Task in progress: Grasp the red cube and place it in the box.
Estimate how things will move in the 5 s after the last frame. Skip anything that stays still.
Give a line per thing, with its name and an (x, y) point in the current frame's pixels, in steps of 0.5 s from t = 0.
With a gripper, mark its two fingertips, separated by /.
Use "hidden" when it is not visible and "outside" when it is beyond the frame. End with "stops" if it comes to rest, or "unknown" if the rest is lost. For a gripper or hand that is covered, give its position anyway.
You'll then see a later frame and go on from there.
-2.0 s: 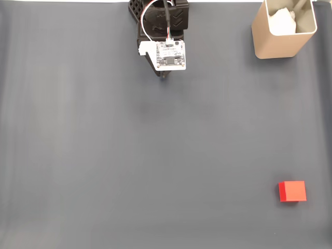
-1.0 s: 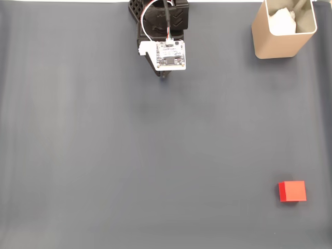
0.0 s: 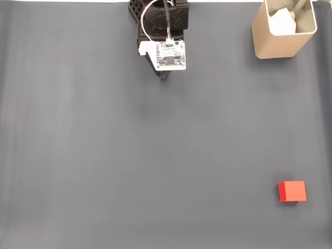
black gripper: (159, 76)/(164, 77) (159, 76)/(164, 77) (159, 76)/(164, 77) (159, 76)/(164, 77) (159, 76)/(164, 77) (159, 76)/(164, 77) (160, 79)/(164, 81) (160, 88)/(165, 89) (161, 96)/(167, 98) (160, 103)/(165, 104) (170, 110)/(176, 111)

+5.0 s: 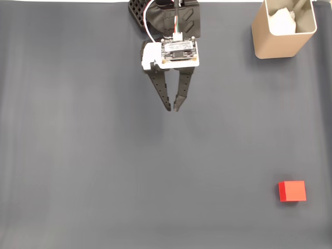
black gripper: (170, 110)/(176, 111) (186, 117)/(192, 117) (212, 125)/(219, 124) (244, 130)/(250, 129) (257, 138)/(264, 136) (269, 150)/(275, 148) (273, 164)/(281, 161) (275, 172)/(287, 167) (279, 180)/(298, 173) (280, 188)/(306, 178) (278, 192)/(306, 181)

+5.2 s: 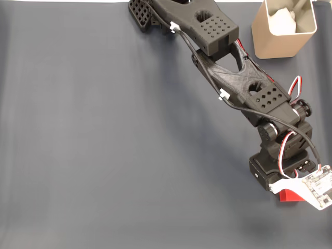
red cube: (293, 191) (293, 191) (297, 189) (298, 187) (298, 186) (298, 182) (298, 178) (298, 174) (304, 143) (301, 90) (299, 47)
black gripper: (278, 194)/(306, 182) (281, 199)/(307, 186) (286, 201)/(306, 186) (289, 198)/(305, 185) (293, 196)/(305, 184) (291, 191)/(304, 179) (290, 186)/(304, 175) (288, 181)/(304, 170) (290, 150)/(308, 137) (288, 98)/(305, 82) (290, 57)/(300, 38)

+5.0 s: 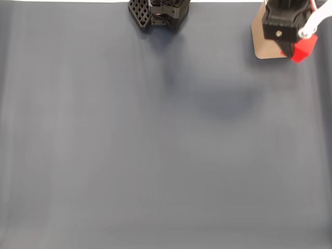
red cube: (299, 47) (300, 32) (301, 18) (302, 11) (302, 12) (300, 12) (297, 10) (297, 11) (294, 15) (279, 24) (280, 24)
black gripper: (290, 57)/(300, 38) (293, 42)/(300, 24) (295, 28)/(300, 10) (297, 21)/(301, 3) (297, 22)/(301, 4) (295, 22)/(299, 3) (293, 20)/(297, 2) (295, 18)/(298, 1) stops

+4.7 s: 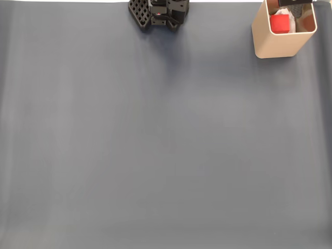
black gripper: (297, 18)/(299, 0) (296, 19)/(298, 0) (299, 21)/(301, 7) (296, 48)/(299, 43) (258, 94)/(264, 89) (195, 106)/(201, 105) (158, 101)/(164, 102) (151, 94)/(156, 95) (154, 88)/(159, 90) (156, 79)/(161, 81) (156, 76)/(161, 77)

